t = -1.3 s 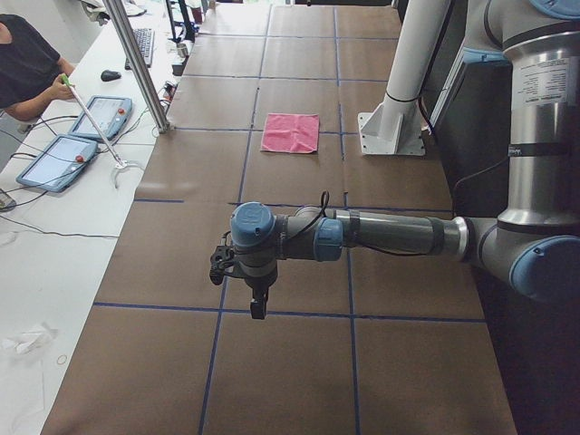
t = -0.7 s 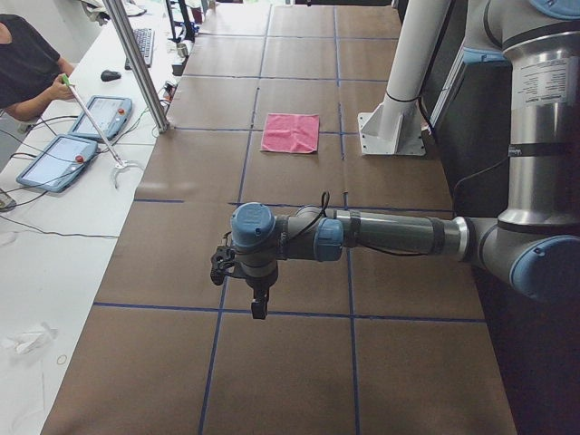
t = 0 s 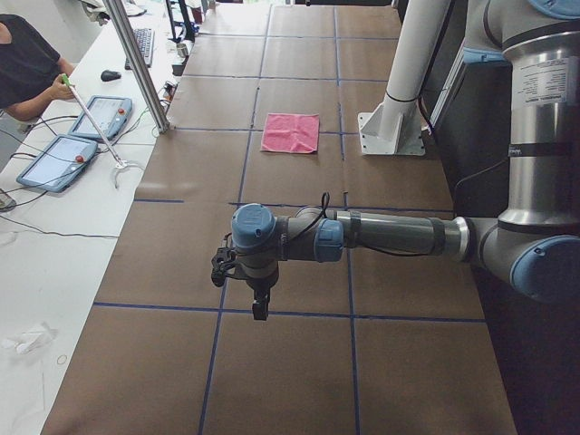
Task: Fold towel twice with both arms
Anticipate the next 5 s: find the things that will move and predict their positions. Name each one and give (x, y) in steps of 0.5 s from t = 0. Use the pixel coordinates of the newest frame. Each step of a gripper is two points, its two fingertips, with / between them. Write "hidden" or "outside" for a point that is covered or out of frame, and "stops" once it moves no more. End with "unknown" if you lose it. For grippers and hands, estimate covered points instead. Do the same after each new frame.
robot's left gripper: (264, 315)/(269, 282) (265, 316)/(270, 283) (266, 316)/(270, 284) (265, 312)/(271, 280) (265, 310)/(271, 279) (264, 310)/(271, 279) (264, 309)/(271, 278) (264, 309)/(271, 279) (264, 309)/(271, 279) (264, 310)/(271, 279) (265, 297)/(270, 267)
robot's right gripper: (308, 5)/outside (307, 6)/outside (305, 11)/(304, 4) (300, 26)/(301, 19) (301, 58)/(305, 51) (312, 88)/(318, 81) (316, 107)/(323, 97) (313, 117)/(321, 107) (313, 119)/(320, 110) (314, 118)/(319, 114) (316, 115)/(316, 115)

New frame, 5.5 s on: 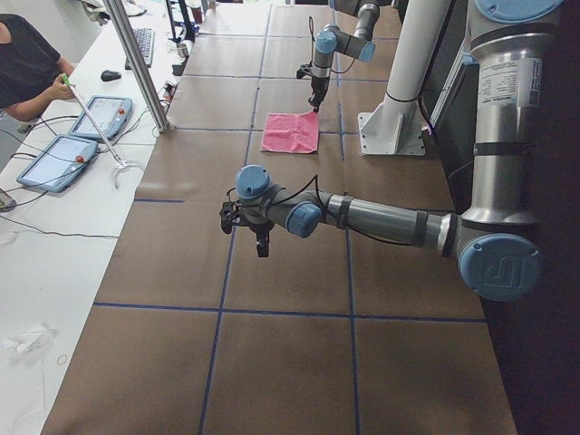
robot's left gripper: (266, 252)/(266, 226) (282, 200)/(277, 178) (301, 163)/(294, 146) (316, 151)/(309, 138) (315, 151)/(310, 141) (315, 151)/(311, 144) (315, 152)/(312, 145) (316, 151)/(314, 147) (316, 148)/(316, 148) (317, 140)/(317, 139) (318, 129)/(318, 129)

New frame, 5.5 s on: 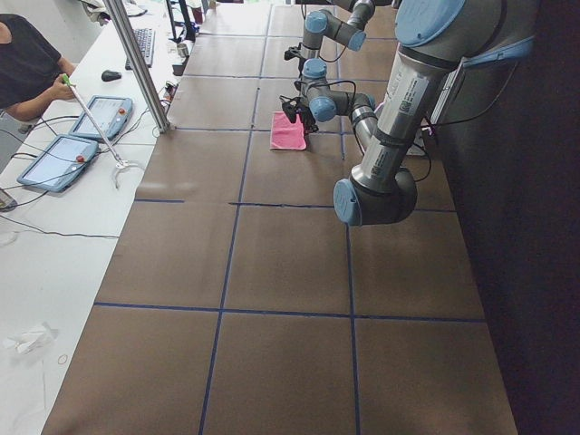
robot's left gripper: (305, 134)/(305, 134) (292, 137)/(292, 137) (282, 139)/(282, 139) (278, 140)/(278, 140) (275, 140)/(275, 140) (274, 141)/(271, 136) (278, 144)/(271, 132) (287, 147)/(279, 136) (295, 150)/(287, 140) (295, 149)/(291, 145) (293, 146)/(292, 146)
robot's right gripper: (301, 98)/(301, 98) (290, 100)/(290, 100) (284, 102)/(284, 102) (281, 102)/(281, 102) (280, 104)/(280, 104) (275, 107)/(282, 102) (275, 100)/(288, 93) (278, 86)/(291, 80) stops

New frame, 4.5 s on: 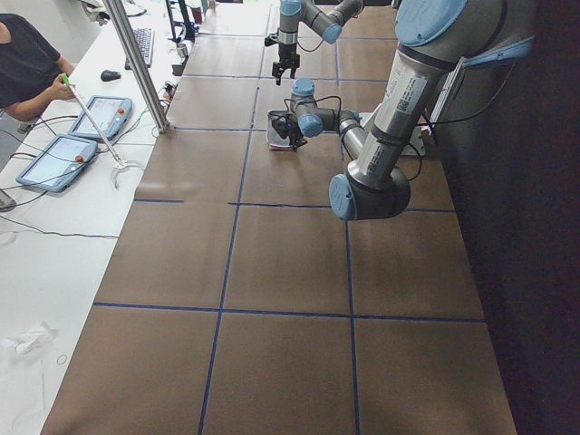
pink and grey towel: (282, 130) (281, 130) (281, 127) (282, 124) (283, 121) (281, 116) (280, 113) (280, 113) (279, 114) hidden hidden
robot's left gripper: (295, 149)/(291, 145) (293, 146)/(292, 146) (287, 137)/(287, 137) (282, 116)/(282, 115) (288, 107)/(288, 106) (286, 102)/(286, 102) (280, 98)/(280, 98) (277, 98)/(274, 90) (274, 103)/(269, 88) (271, 129)/(270, 112) (260, 169)/(263, 150)
robot's right gripper: (278, 85)/(291, 78) (278, 85)/(291, 78) (277, 78)/(290, 72) (277, 60)/(289, 55) (275, 54)/(288, 49) (276, 53)/(289, 48) (278, 51)/(291, 47) (281, 49)/(294, 44) (283, 47)/(295, 41) (285, 41)/(293, 34) (287, 28)/(291, 20)

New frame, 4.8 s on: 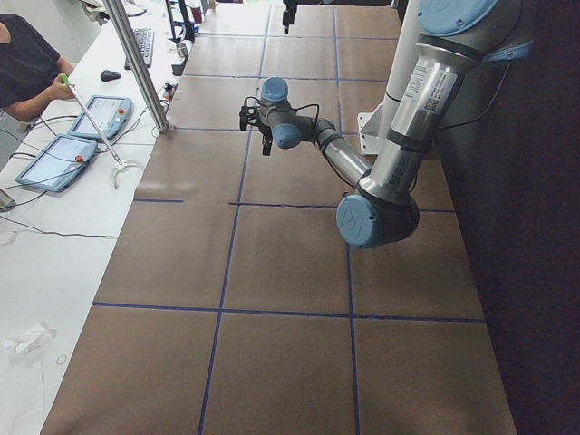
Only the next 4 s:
robot's left gripper: (266, 154)/(267, 136) (251, 211)/(259, 189) (245, 270)/(260, 246) (262, 308)/(276, 278) (272, 308)/(283, 277) (274, 310)/(283, 279) (273, 311)/(281, 279) (272, 310)/(280, 278) (269, 307)/(278, 275)
robot's right gripper: (286, 33)/(291, 25) (292, 20)/(293, 12) (295, 13)/(294, 5) (297, 8)/(296, 1) (301, 9)/(300, 2) stops

